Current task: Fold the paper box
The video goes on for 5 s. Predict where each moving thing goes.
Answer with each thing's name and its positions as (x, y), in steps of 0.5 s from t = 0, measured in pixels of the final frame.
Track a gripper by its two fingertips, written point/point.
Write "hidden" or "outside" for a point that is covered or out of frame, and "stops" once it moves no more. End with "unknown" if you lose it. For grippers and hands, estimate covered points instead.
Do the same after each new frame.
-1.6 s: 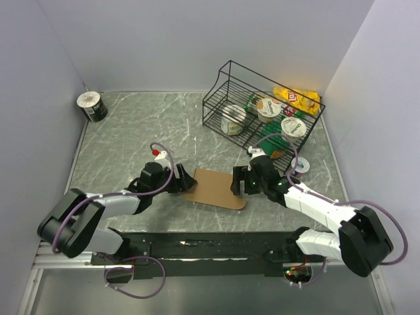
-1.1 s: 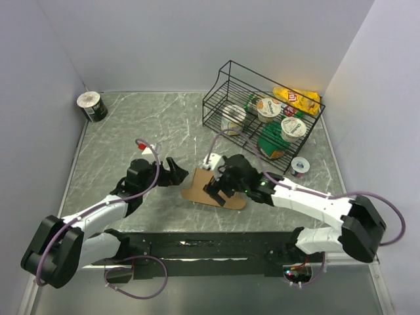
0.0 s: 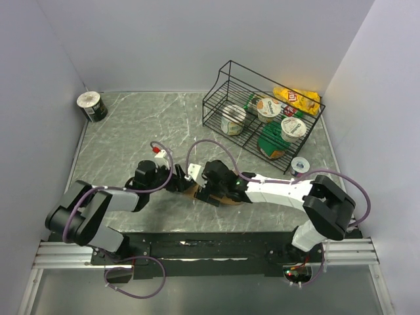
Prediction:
brown cardboard box: (214, 186) (215, 179) (215, 174) (216, 173) (216, 172) (220, 172) (224, 173) (224, 172) (226, 171) (229, 167) (230, 166)
robot's left gripper: (184, 179)/(195, 182) (177, 168)/(190, 169) (173, 171)/(187, 172) (174, 172)/(187, 175) (179, 172)/(190, 172) (187, 168)/(197, 168) (188, 166)/(198, 167) (191, 165)/(201, 166) (196, 163)/(205, 164) (196, 161)/(205, 162) (194, 166)/(205, 166)
robot's right gripper: (209, 196)/(216, 177) (211, 187)/(216, 176) (211, 191)/(220, 172) (207, 175)/(217, 157) (213, 173)/(226, 158) (214, 173)/(226, 159) (216, 168)/(230, 155) (215, 168)/(230, 155) (217, 168)/(231, 155) (220, 161)/(235, 151) (229, 159)/(245, 155)

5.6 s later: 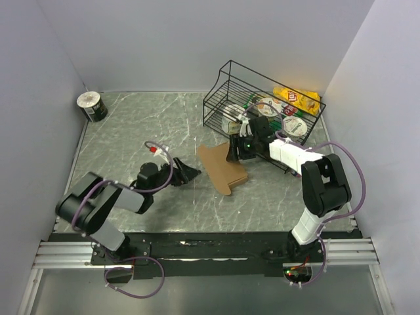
brown cardboard box: (224, 168) (202, 177) (197, 180) (200, 178) (204, 176) (208, 174) (210, 173) (211, 173) (213, 173) (210, 176) (209, 174)
robot's left gripper: (192, 173)/(200, 171) (173, 180)/(180, 178) (174, 185)/(180, 183) (180, 182)/(184, 180) (184, 180)/(189, 178) (191, 177)/(196, 174) (198, 164)/(203, 164) (203, 185)/(207, 185) (214, 186)/(219, 189) (217, 191)/(222, 195) (206, 177)/(216, 188)
robot's right gripper: (226, 160)/(237, 159) (208, 177)/(216, 176) (211, 177)/(213, 177) (215, 176)/(217, 176) (227, 180)/(228, 180) (224, 176)/(235, 178) (231, 166)/(248, 168) (227, 163)/(244, 164) (215, 161)/(231, 160) (200, 164)/(211, 160) (214, 146)/(229, 142)

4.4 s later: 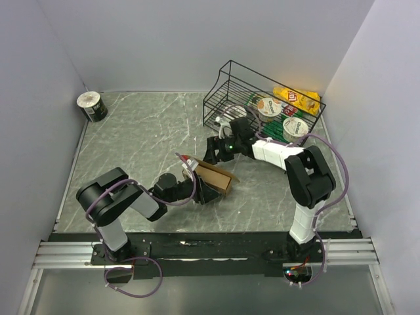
brown cardboard box: (210, 176) (209, 175) (208, 174) (208, 174) (207, 174) (208, 172) (209, 169) (208, 164) (205, 164) stops
robot's left gripper: (217, 190)/(222, 194) (208, 179)/(218, 189) (172, 159)/(187, 166) (174, 160)/(186, 169) (175, 155)/(187, 165) (175, 150)/(188, 160) (174, 150)/(187, 160) (176, 147)/(187, 157) (174, 140)/(184, 151) (179, 140)/(186, 150) (181, 142)/(185, 146)
robot's right gripper: (202, 164)/(213, 161) (210, 150)/(224, 146) (230, 161)/(246, 155) (233, 169)/(248, 162) (231, 174)/(244, 169) (233, 174)/(237, 172) (236, 168)/(238, 167) (235, 166)/(235, 166) (231, 167)/(231, 167) stops

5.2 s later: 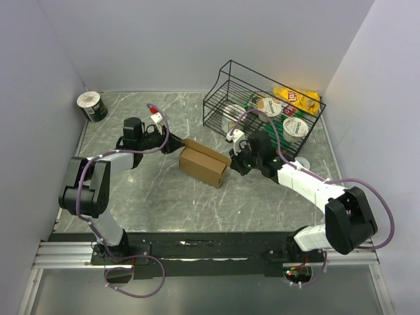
brown cardboard box: (204, 163) (205, 163) (207, 164) (209, 165) (211, 165) (212, 165) (213, 165) (214, 165) (214, 165) (210, 166) (206, 167)
robot's left gripper: (182, 141)/(185, 144) (186, 142)/(186, 143) (188, 145)/(188, 145) (187, 154)/(187, 154) (187, 154)/(187, 154) (189, 152)/(189, 152) (191, 152)/(191, 152) (192, 152)/(192, 152) (192, 154)/(192, 154) (190, 162)/(196, 161) (182, 165)/(200, 167)
robot's right gripper: (231, 166)/(231, 166) (232, 165)/(232, 165) (234, 164)/(234, 164) (235, 159)/(235, 159) (234, 160)/(234, 160) (235, 160)/(235, 160) (237, 160)/(237, 160) (238, 160)/(238, 160) (238, 160)/(238, 160) (237, 159)/(237, 159) (231, 161)/(231, 161)

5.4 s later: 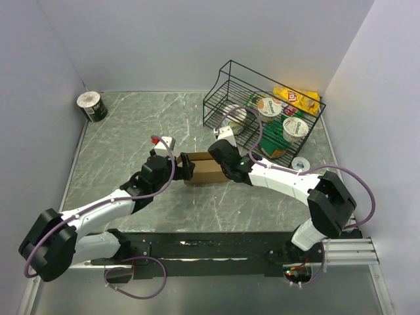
robot's left gripper: (173, 161)/(193, 164) (174, 161)/(186, 164) (180, 160)/(183, 160) (181, 158)/(182, 158) (184, 157)/(184, 157) (185, 157)/(185, 157) (184, 159)/(184, 159) (187, 161)/(187, 161) (185, 162)/(185, 162) stops

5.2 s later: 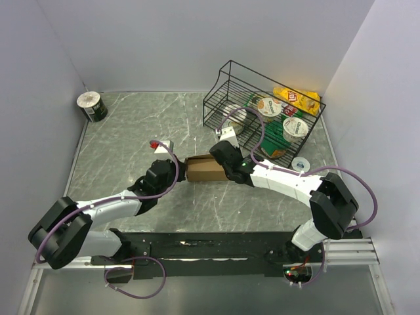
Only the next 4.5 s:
robot's right gripper: (234, 161)/(234, 161) (232, 162)/(237, 161) (231, 161)/(242, 157) (237, 163)/(243, 161) (237, 161)/(237, 161) (237, 160)/(239, 159) (235, 156)/(240, 153) (235, 156)/(235, 156) stops

